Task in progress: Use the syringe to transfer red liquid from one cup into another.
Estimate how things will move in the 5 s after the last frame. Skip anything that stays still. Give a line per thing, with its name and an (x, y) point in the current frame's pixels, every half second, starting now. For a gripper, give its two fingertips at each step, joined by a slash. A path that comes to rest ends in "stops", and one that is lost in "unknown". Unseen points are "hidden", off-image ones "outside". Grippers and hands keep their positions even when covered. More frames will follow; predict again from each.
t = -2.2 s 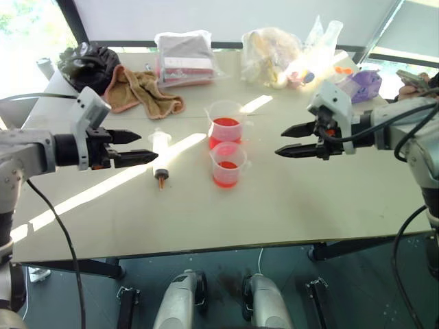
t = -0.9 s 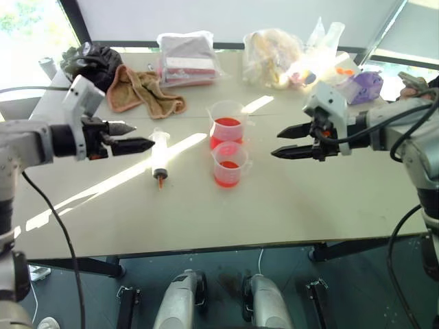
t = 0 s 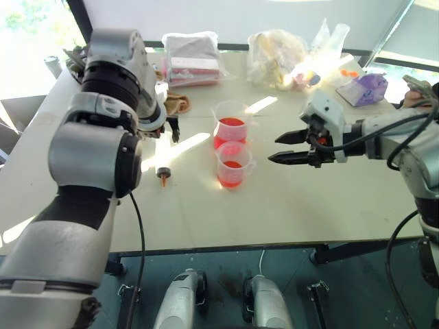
clear syringe with orange tip: (163, 154) (165, 154) (165, 153) (186, 109) (223, 45) (242, 78) (241, 93) (238, 95) stops
left gripper: (177, 143)/(144, 141) (177, 146)/(148, 146) (175, 149)/(154, 149) (197, 103)/(179, 104) (238, 36)/(220, 36) (255, 82)/(238, 71) (253, 92)/(237, 84) (250, 95)/(233, 87) stops
right gripper: (268, 158)/(274, 141) (267, 160)/(274, 143) (269, 161)/(276, 144) (269, 146)/(278, 130) (270, 117)/(284, 100) (280, 73)/(300, 59) (261, 56)/(277, 49) (247, 63)/(256, 60) (241, 62)/(247, 60) (240, 61)/(244, 58) (242, 57)/(245, 55)

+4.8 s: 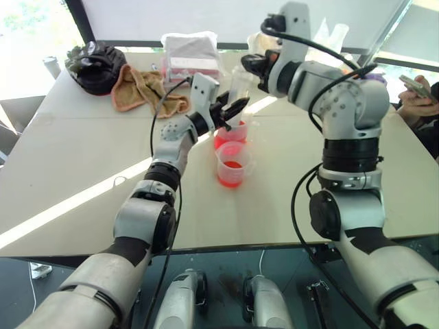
clear syringe with orange tip: (237, 96) (237, 93) (237, 91) (238, 93) (239, 81) (239, 72) (242, 97) (244, 115) (244, 121) (242, 122) (241, 125)
left gripper: (250, 98)/(232, 90) (250, 97)/(232, 88) (249, 96)/(232, 89) (250, 97)/(233, 89) (251, 87)/(233, 80) (252, 82)/(233, 76) (253, 110)/(236, 98) (254, 130)/(237, 115) (254, 133)/(238, 118) (253, 134)/(237, 119) (252, 136)/(236, 122)
right gripper: (241, 60)/(245, 58) (243, 51)/(246, 49) (243, 45)/(247, 42) (245, 48)/(251, 44) (255, 64)/(268, 58) (260, 76)/(278, 67) (276, 69)/(294, 61) (277, 63)/(293, 55) (253, 74)/(274, 68) (249, 77)/(258, 74) (247, 84)/(251, 82)

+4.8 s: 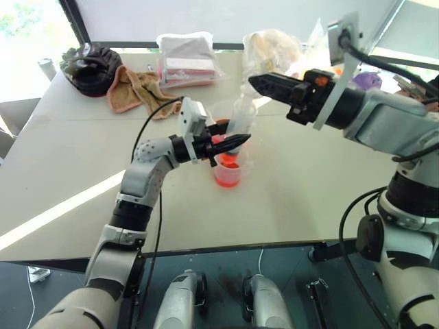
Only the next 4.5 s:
clear syringe with orange tip: (241, 123) (241, 127) (241, 128) (242, 126) (243, 121) (245, 116) (226, 89) (192, 77) (181, 117) (174, 151)
left gripper: (251, 135)/(235, 121) (252, 138)/(237, 124) (252, 139)/(237, 125) (253, 136)/(237, 121) (255, 130)/(239, 115) (257, 124)/(240, 109) (239, 89)/(222, 83) (204, 69)/(187, 72) (191, 113)/(174, 113) (186, 148)/(158, 145)
right gripper: (248, 80)/(252, 77) (246, 90)/(250, 88) (244, 98)/(248, 96) (252, 103)/(256, 101) (268, 106)/(272, 104) (284, 109)/(288, 107) (280, 118)/(284, 116) (272, 122)/(276, 120) stops

